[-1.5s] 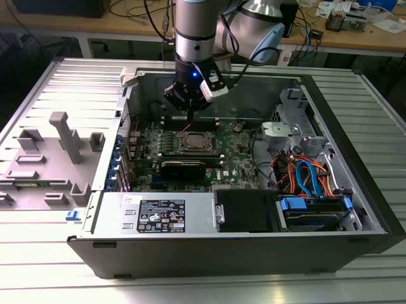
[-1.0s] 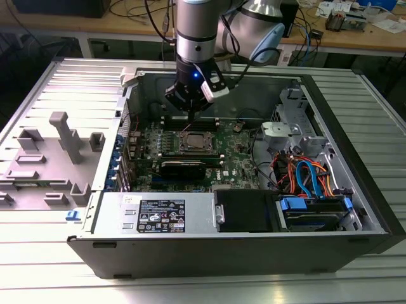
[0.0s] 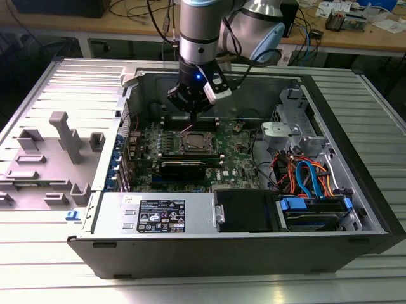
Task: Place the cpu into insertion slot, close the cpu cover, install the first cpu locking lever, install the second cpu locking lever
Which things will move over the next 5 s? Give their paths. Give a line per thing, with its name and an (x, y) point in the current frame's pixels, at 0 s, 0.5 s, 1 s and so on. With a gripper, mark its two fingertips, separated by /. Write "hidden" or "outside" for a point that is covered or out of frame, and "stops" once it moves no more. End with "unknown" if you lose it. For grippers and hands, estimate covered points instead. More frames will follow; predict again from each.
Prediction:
gripper: (192, 122)/(192, 122) (194, 123)/(193, 123) (195, 123)/(195, 123) (196, 124)/(196, 124) (197, 124)/(197, 124) (198, 124)/(198, 124) stops

